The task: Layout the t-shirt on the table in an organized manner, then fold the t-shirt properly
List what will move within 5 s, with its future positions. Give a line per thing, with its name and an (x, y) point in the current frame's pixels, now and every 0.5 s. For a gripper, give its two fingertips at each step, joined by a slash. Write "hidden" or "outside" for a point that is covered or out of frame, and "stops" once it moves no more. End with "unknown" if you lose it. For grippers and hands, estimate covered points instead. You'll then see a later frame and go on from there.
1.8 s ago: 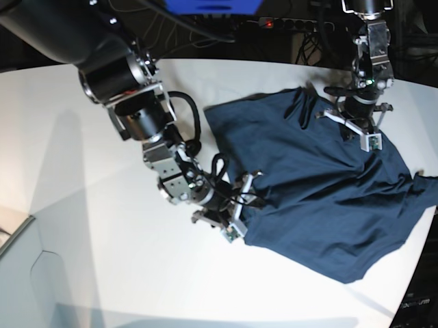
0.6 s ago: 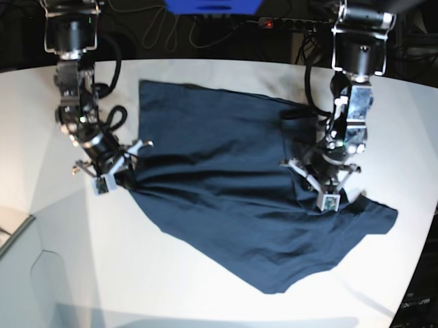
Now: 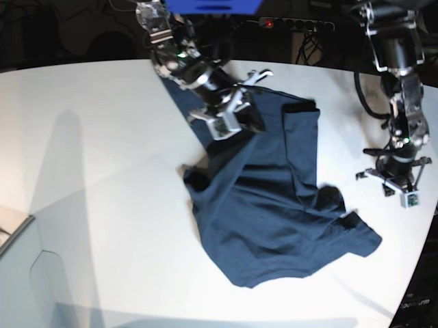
dark blue t-shirt: (267, 188) (270, 184) (282, 188) (296, 188) (313, 184) (318, 181) (292, 192) (257, 191) (236, 188) stops
robot's left gripper: (387, 193)/(387, 193) (337, 150)/(337, 150) (298, 144)/(298, 144) (395, 154)/(395, 154) (405, 182)/(405, 182) (389, 131)/(389, 131) (380, 152)/(379, 152) (341, 218)/(341, 218) (354, 246)/(354, 246) (383, 133)/(369, 139) (370, 101)/(357, 109)
robot's right gripper: (264, 130)/(263, 131) (242, 151)/(240, 152) (213, 156)/(191, 167) (195, 204)/(173, 214) (239, 196)/(219, 204) (234, 192)/(218, 198) (182, 207)/(180, 208) (149, 157)/(148, 157) (186, 144)/(159, 152) (177, 152)/(149, 161) (177, 147)/(150, 156)

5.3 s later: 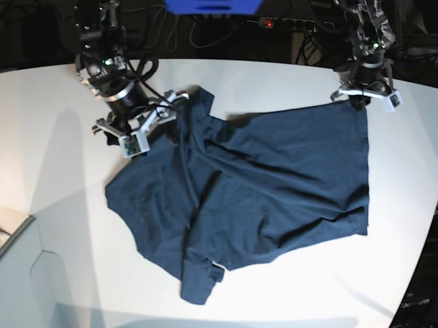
dark blue t-shirt: (236, 188) (247, 180) (251, 190) (252, 192) (253, 193) (251, 198) (243, 210) stops
robot's left gripper: (362, 104)/(358, 106) (413, 163)/(413, 164) (436, 199)/(435, 200) (433, 195)/(432, 196) (433, 191)/(432, 192) (434, 199)/(434, 200) (430, 193)/(429, 193) (427, 191)/(426, 192) (426, 187)/(425, 188) (424, 185)/(423, 186) (422, 182)/(421, 183)
robot's right gripper: (174, 143)/(147, 152) (165, 121)/(140, 130) (165, 132)/(141, 140) (165, 142)/(141, 150) (182, 142)/(176, 146) (132, 162)/(130, 162) (108, 148)/(107, 148) (126, 188)/(125, 188) (138, 180)/(115, 188) (142, 169)/(123, 174) (131, 169)/(130, 169)

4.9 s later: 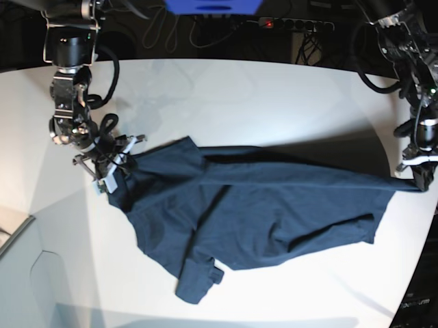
dark blue t-shirt: (245, 210) (243, 203) (242, 186) (236, 201) (219, 267) (212, 288) (212, 279) (214, 228) (219, 200) (224, 181) (225, 178)
robot's left gripper: (424, 185)/(423, 186) (418, 180)/(417, 181) (407, 138)/(406, 138) (403, 166)/(403, 166) outside outside (383, 326)/(382, 327) (391, 190)/(391, 190) (397, 140)/(397, 140) (406, 120)/(405, 121) (412, 117)/(411, 118)
robot's right gripper: (133, 169)/(129, 170) (122, 172)/(120, 172) (110, 100)/(108, 100) (108, 152)/(106, 153) (73, 318)/(72, 319) outside (38, 306)/(36, 306) (73, 168)/(72, 168) (87, 105)/(86, 105) (95, 75)/(93, 75) (86, 87)/(84, 87)

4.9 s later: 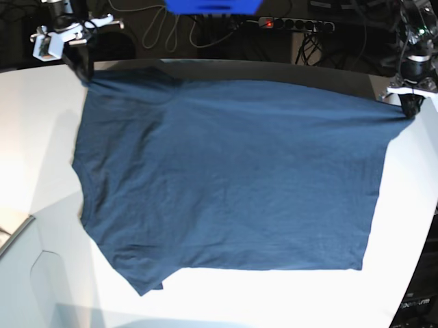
dark blue t-shirt: (226, 174) (220, 195) (224, 204) (228, 207) (229, 209) (229, 209) (229, 210) stops
robot's left gripper: (411, 114)/(411, 115) (410, 156)/(409, 157) (406, 182)/(406, 182) (394, 211)/(393, 211) (391, 217)/(390, 217) (391, 228)/(391, 229) (392, 212)/(391, 213) (405, 203)/(384, 216) (395, 167)/(374, 178) (387, 165)/(378, 171) (383, 167)/(380, 168)
robot's right gripper: (88, 78)/(86, 78) (85, 139)/(83, 139) (100, 197)/(99, 198) (104, 228)/(102, 228) (117, 238)/(116, 238) (117, 234)/(115, 234) (125, 231)/(117, 233) (115, 209)/(93, 214) (105, 168)/(83, 171) (100, 152)/(75, 153) (104, 151)/(81, 152)

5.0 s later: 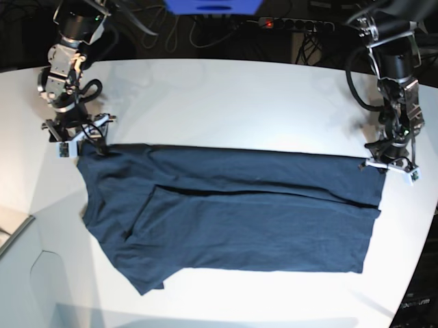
dark blue t-shirt: (226, 210) (221, 207) (217, 204) (218, 202) (214, 189) (205, 166) (205, 157) (205, 147) stops
robot's left gripper: (383, 167)/(380, 168) (384, 177)/(383, 177) (386, 182)/(385, 183) (380, 156)/(379, 156) (376, 138)/(375, 138) (375, 115)/(374, 115) (375, 111)/(374, 112) (374, 98)/(373, 98) (383, 94)/(364, 101) (414, 128)/(394, 139) (413, 191)/(394, 206)
robot's right gripper: (104, 151)/(81, 152) (75, 172)/(74, 172) (62, 185)/(60, 185) (53, 211)/(51, 211) (54, 163)/(52, 163) (55, 93)/(53, 93) (59, 84)/(58, 84) (58, 84)/(56, 85) (69, 84)/(49, 86) (54, 107)/(32, 108) (84, 205)/(62, 207)

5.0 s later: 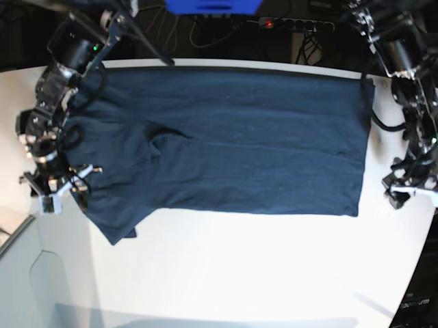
dark blue t-shirt: (205, 146) (205, 146) (205, 146) (205, 146) (205, 146) (205, 146) (208, 148) (207, 136) (206, 126) stops
robot's left gripper: (413, 191)/(394, 206) (372, 213)/(350, 220) (361, 202)/(345, 206) (354, 204)/(353, 204) (354, 204)/(353, 204) (353, 203)/(352, 204) (356, 212)/(355, 213) (376, 192)/(375, 192) (373, 161)/(372, 161) (370, 153)/(370, 153) (371, 154)/(370, 155)
robot's right gripper: (84, 205)/(62, 207) (93, 217)/(73, 217) (90, 215)/(70, 215) (100, 217)/(81, 216) (86, 202)/(67, 200) (81, 198)/(80, 198) (72, 212)/(70, 212) (56, 179)/(54, 178) (64, 139)/(63, 139) (82, 172)/(58, 174) (122, 209)/(100, 214)

